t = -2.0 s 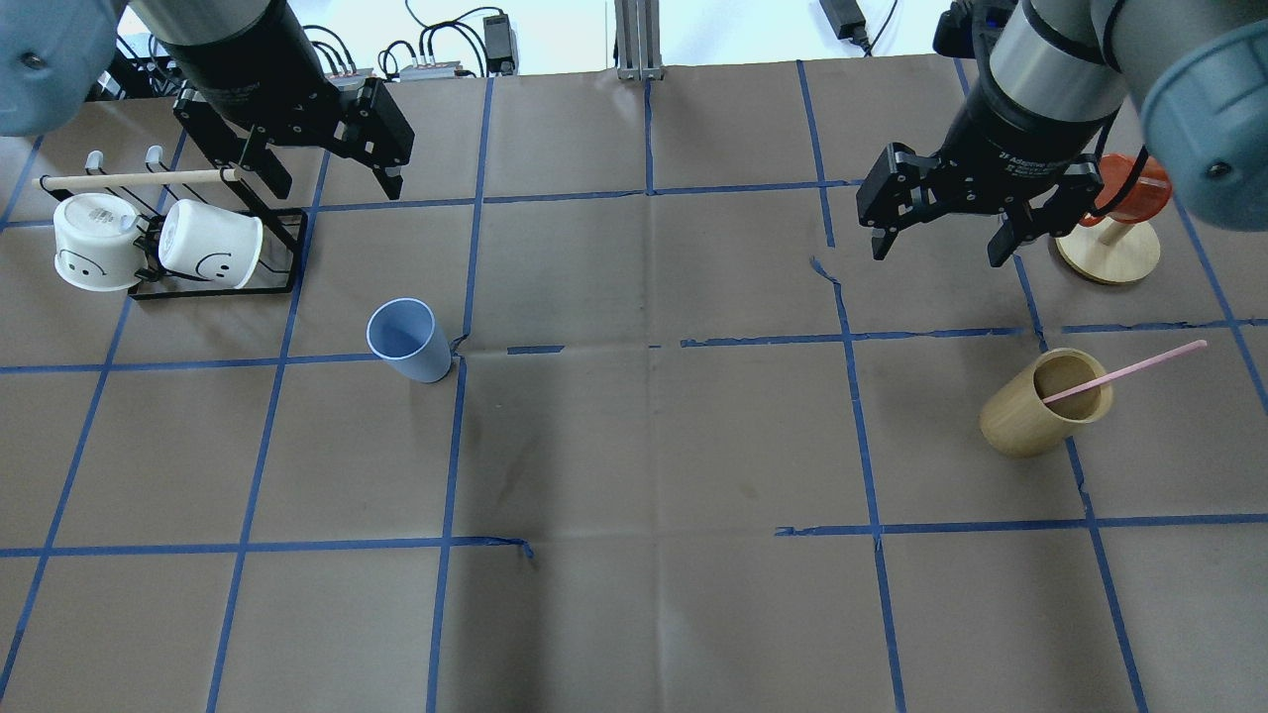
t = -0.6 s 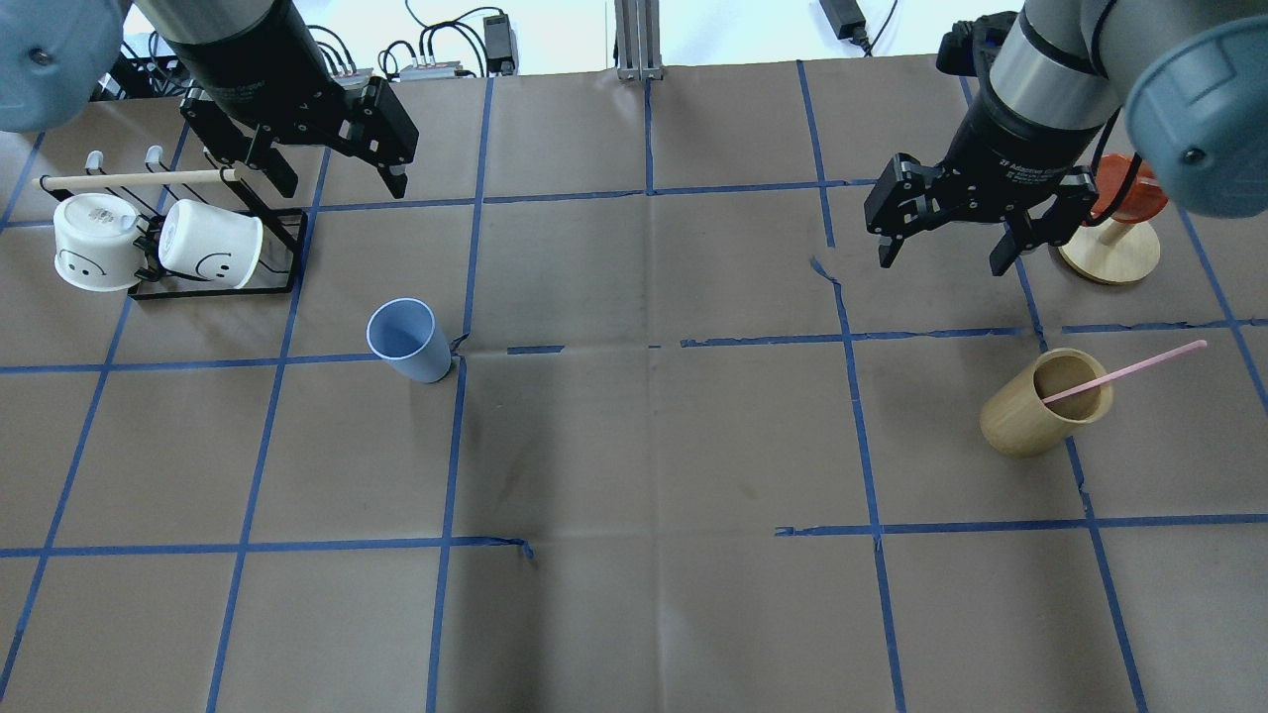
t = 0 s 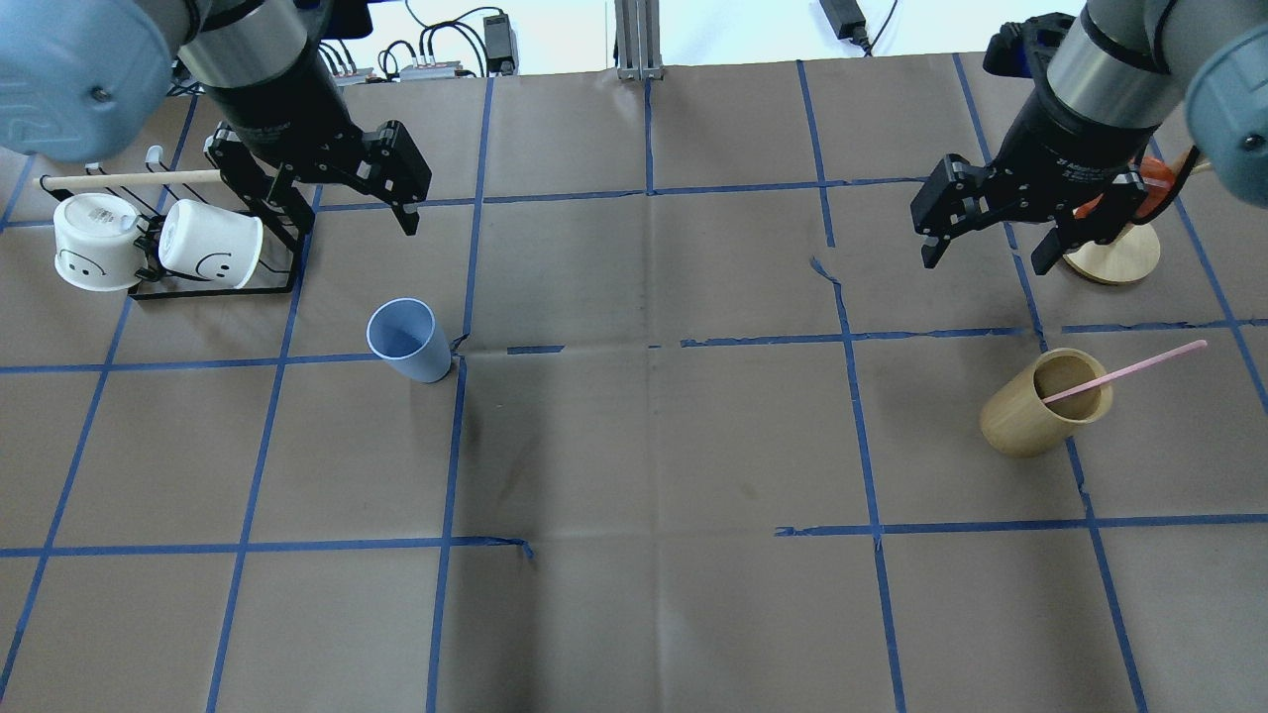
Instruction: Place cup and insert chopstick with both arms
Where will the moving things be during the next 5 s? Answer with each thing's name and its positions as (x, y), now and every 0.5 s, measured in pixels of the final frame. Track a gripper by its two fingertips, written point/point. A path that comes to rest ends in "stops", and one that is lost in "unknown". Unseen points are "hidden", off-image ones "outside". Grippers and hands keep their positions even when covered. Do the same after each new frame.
light blue cup: (410, 341) (410, 341) (410, 341) (410, 341) (410, 341) (407, 339) (404, 336) (438, 326) (547, 312) (625, 311) (643, 311)
robot's left gripper: (315, 228)/(411, 229) (353, 272)/(436, 274) (314, 308)/(392, 307) (325, 334)/(399, 331) (342, 339)/(412, 337) (348, 335)/(402, 334) (369, 338)/(375, 338) (395, 329)/(400, 328) (515, 315)/(520, 314) (603, 309)/(607, 308) (605, 320)/(626, 318)
robot's right gripper: (929, 262)/(1031, 269) (973, 294)/(1061, 277) (1032, 312)/(1109, 273) (1096, 297)/(1169, 261) (1148, 275)/(1194, 232) (1156, 289)/(1181, 229) (1144, 314)/(1161, 250) (1140, 340)/(1153, 271) (1137, 366)/(1147, 295) (1138, 377)/(1146, 306) (1140, 380)/(1148, 310)

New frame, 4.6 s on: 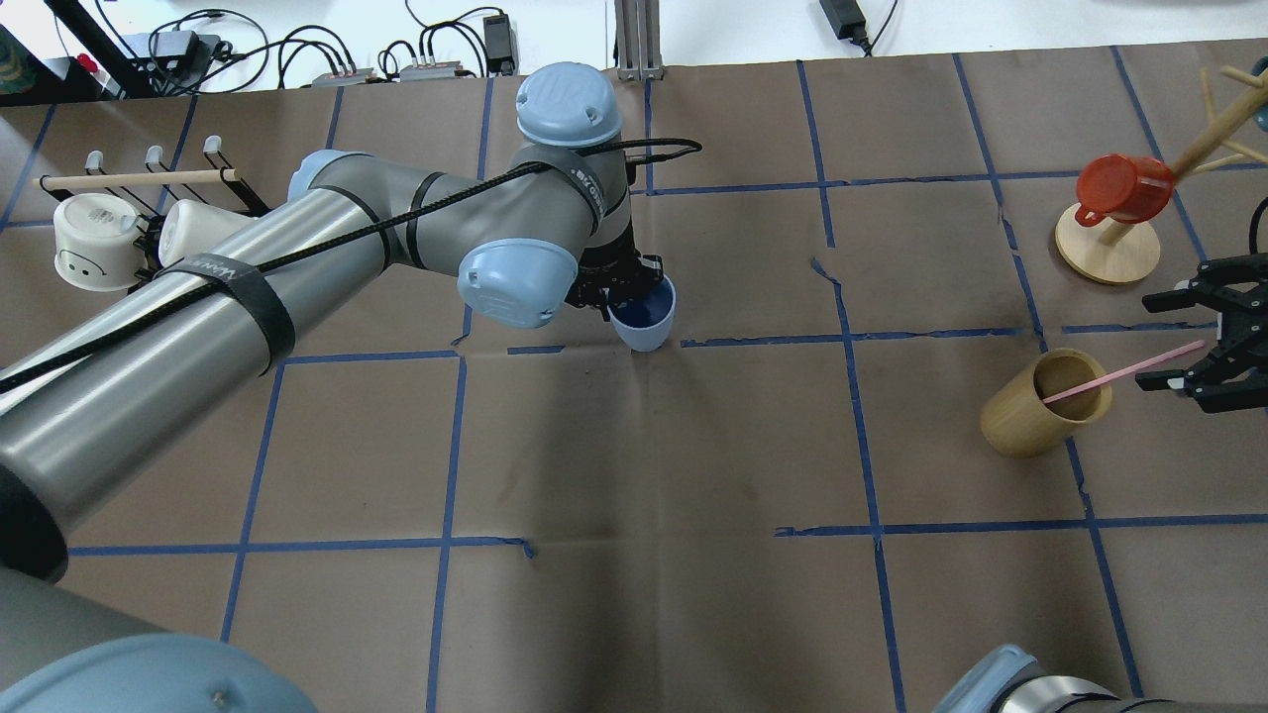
pink chopstick: (1109, 378) (1109, 380) (1109, 381) (1112, 381) (1132, 369) (1151, 357) (1161, 320) (1153, 291) (1125, 265) (1018, 244) (912, 222)
tan wooden cup: (1044, 402) (1044, 402) (1044, 402) (1045, 402) (1051, 403) (1057, 404) (1046, 383) (1030, 370) stops
robot's left gripper: (608, 312)/(613, 312) (600, 322)/(630, 320) (557, 290)/(631, 284) (466, 241)/(553, 236) (359, 239)/(455, 237) (309, 234)/(410, 233) (298, 211)/(400, 209) (295, 207)/(397, 205) stops
robot's right gripper: (1138, 378)/(1146, 307) (1140, 382)/(1148, 313) (1138, 385)/(1142, 337) (1141, 379)/(1142, 369) (1152, 383)/(1153, 376) (1177, 360)/(1178, 353) (1209, 310)/(1211, 303) (1227, 277)/(1230, 272) (1231, 243)/(1236, 238) (1234, 168)/(1239, 164) (1022, 169)/(1028, 165)

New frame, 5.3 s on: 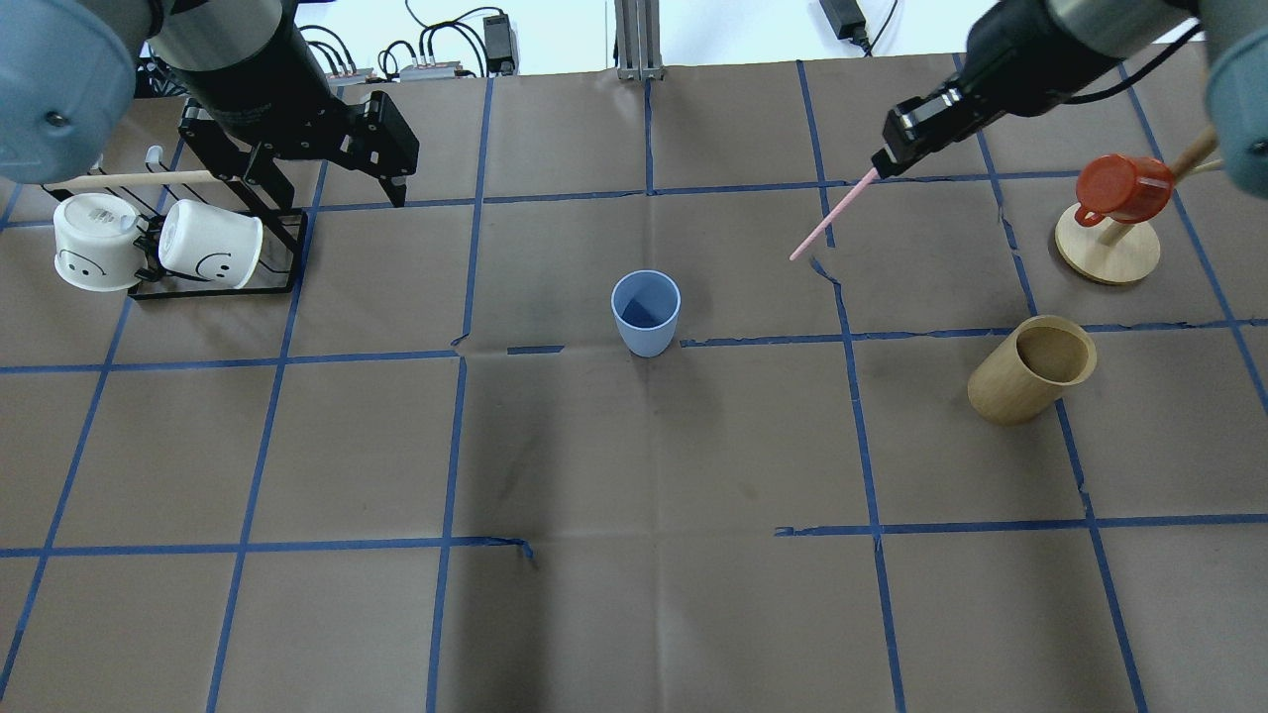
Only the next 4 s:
pink chopstick: (840, 208) (774, 226) (708, 244) (681, 254) (674, 264) (674, 271) stops
robot's right gripper: (886, 170)/(894, 168) (789, 190)/(797, 189) (721, 205)/(729, 204) (691, 223)/(699, 222) (681, 233)/(689, 232) (655, 195)/(714, 191) (761, 169)/(850, 166) (886, 192)/(988, 196) (888, 219)/(994, 229)

